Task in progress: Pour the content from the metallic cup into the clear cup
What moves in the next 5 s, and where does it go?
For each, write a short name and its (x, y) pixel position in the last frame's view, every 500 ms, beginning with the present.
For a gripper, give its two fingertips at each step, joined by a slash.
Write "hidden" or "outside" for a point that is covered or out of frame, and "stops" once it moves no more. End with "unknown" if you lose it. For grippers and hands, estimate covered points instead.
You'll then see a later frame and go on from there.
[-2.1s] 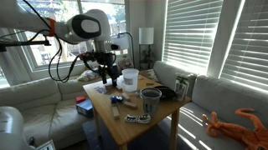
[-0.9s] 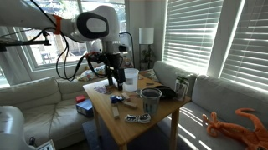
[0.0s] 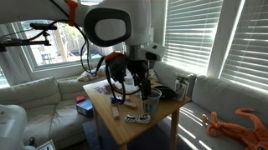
metallic cup: (151, 101) (151, 101) (151, 101) (150, 100) (150, 95) (146, 80) (139, 66) (137, 62) (136, 61) (137, 60) (137, 58)
gripper: (145, 100)/(138, 87) (153, 102)/(146, 89) (155, 105)/(150, 94) (154, 104)/(153, 100) (154, 97)/(154, 97) (149, 77)/(149, 77) (139, 60)/(139, 60) (135, 56)/(135, 56) (135, 56)/(135, 56) (134, 54)/(134, 54) (134, 51)/(134, 51)

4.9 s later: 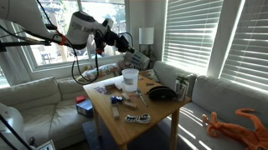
metallic cup: (137, 59) (137, 58) (138, 56) (139, 55) (139, 52) (139, 51) (140, 55) (141, 59) (139, 67) (137, 75) (139, 84)
gripper: (134, 51)/(134, 52) (133, 50)/(133, 50) (133, 49)/(133, 49) (134, 48)/(134, 48) (134, 46)/(134, 46) (133, 45)/(133, 45) (135, 47)/(135, 48) (138, 50)/(138, 51) (138, 60)/(138, 60) (137, 68)/(137, 68) (140, 83)/(140, 82)

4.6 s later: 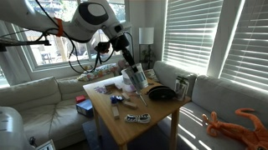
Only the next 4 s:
metallic cup: (137, 77) (139, 85) (141, 94) (144, 95) (144, 96) (144, 100) stops
gripper: (137, 71)/(137, 71) (141, 85)/(141, 85) (143, 92)/(143, 91) (145, 93)/(145, 93) (146, 95)/(146, 94) (146, 99)/(146, 98) (145, 99)/(145, 96) (146, 89)/(146, 81) (143, 67)/(139, 59)

